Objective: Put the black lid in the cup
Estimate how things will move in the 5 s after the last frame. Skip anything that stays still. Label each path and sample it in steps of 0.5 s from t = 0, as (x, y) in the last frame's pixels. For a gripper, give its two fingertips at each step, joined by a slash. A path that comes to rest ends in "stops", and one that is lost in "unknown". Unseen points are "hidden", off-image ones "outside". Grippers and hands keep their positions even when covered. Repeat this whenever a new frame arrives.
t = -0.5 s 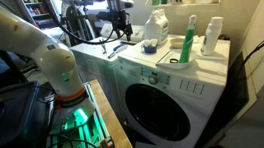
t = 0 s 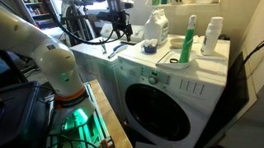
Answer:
gripper: (129, 41)/(120, 39) (129, 41)/(120, 39) (129, 41)/(120, 39) (134, 42)/(126, 39) (156, 50)/(150, 47) (161, 52)/(157, 49) (162, 58)/(163, 54) (161, 59)/(163, 55) (165, 58)/(169, 53) (168, 61)/(172, 55) (172, 62)/(176, 57)

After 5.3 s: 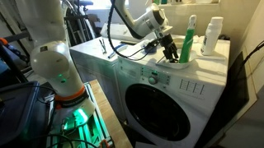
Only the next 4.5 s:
black lid: (174, 61) (174, 61) (165, 49) (155, 39) (147, 35) (147, 36) (150, 37) (151, 41) (151, 44) (151, 46)
gripper: (174, 63)/(177, 58) (176, 62)/(178, 59) (171, 52)/(172, 49) (155, 39)/(155, 35) (149, 36)/(147, 33) (150, 36)/(147, 34) (152, 37)/(149, 35) (154, 42)/(151, 41) (155, 46)/(152, 44) (156, 45)/(152, 41)

